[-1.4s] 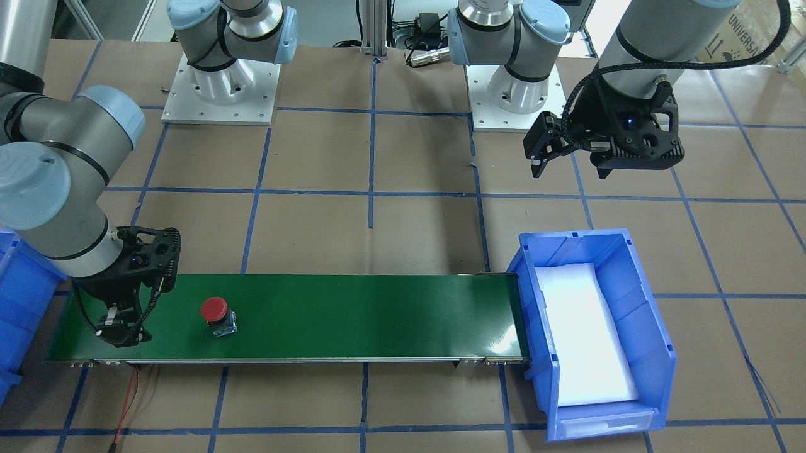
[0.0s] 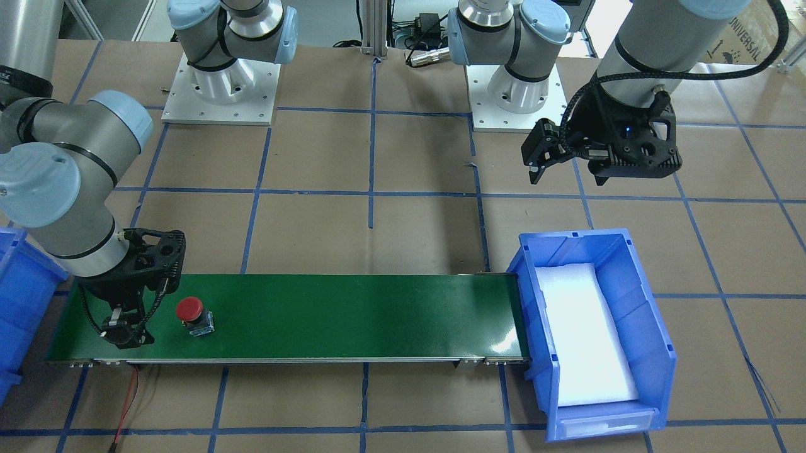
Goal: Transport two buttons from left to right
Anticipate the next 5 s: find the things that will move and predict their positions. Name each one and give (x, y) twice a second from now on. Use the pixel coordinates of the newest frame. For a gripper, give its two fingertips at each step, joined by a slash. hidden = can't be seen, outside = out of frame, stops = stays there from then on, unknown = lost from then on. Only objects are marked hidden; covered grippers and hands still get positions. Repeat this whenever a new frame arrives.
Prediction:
red push button: (194, 317) (186, 318) (178, 318) (170, 318) (162, 321) (155, 323) hidden hidden hidden hidden hidden
robot's right gripper: (162, 293)/(152, 342) (163, 294)/(153, 343) (165, 295)/(155, 344) (166, 296)/(156, 345) (164, 299)/(155, 344) (152, 318)/(148, 337) (38, 324)/(26, 344) outside outside outside outside

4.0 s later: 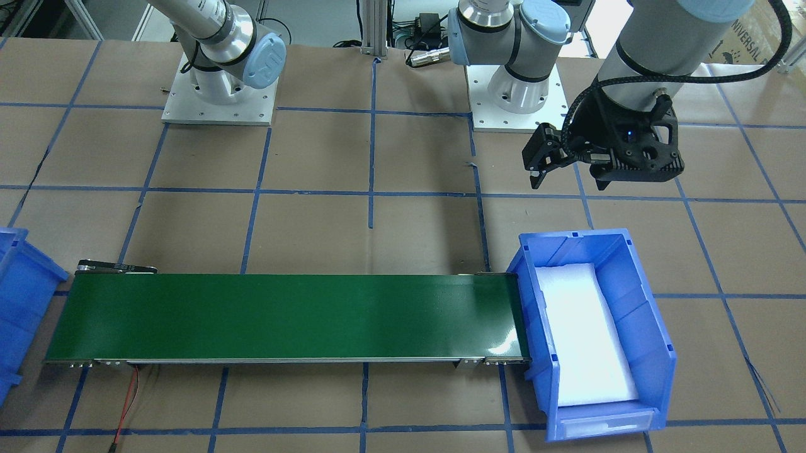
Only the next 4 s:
robot's right gripper: outside outside outside outside (18, 217)/outside (119, 192)/(49, 228) (190, 190)/(118, 198) (212, 189)/(147, 180) (216, 188)/(153, 177)

